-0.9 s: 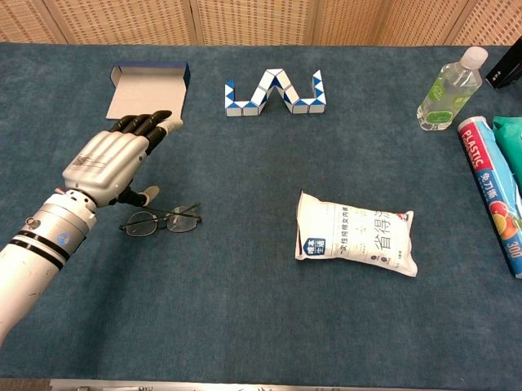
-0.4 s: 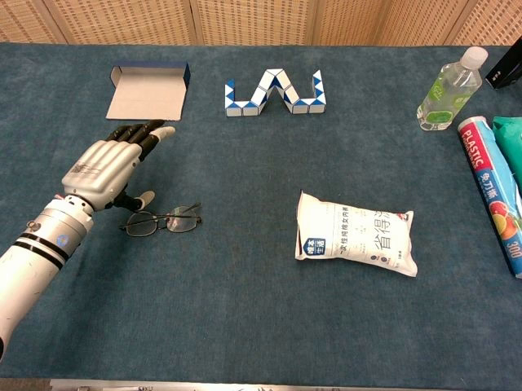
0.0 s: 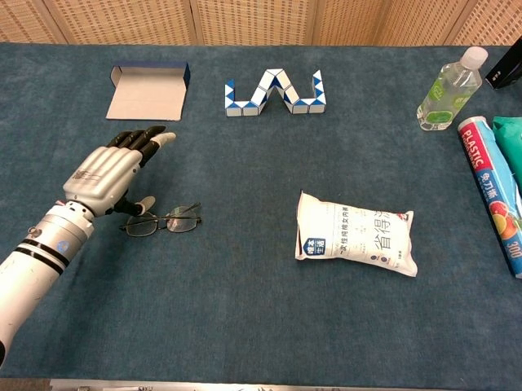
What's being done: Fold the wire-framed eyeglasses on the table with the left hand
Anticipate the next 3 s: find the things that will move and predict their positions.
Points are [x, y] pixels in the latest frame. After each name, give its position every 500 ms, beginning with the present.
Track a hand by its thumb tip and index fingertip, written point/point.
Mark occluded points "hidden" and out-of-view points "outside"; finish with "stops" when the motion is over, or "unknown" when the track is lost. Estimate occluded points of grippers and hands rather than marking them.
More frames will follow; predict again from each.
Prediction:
five-fingered robot hand: [153, 199]/[175, 135] [138, 185]/[159, 114] [128, 196]/[148, 127] [121, 205]/[140, 139] [119, 214]/[137, 150] [91, 194]/[117, 125] [12, 182]/[58, 118]

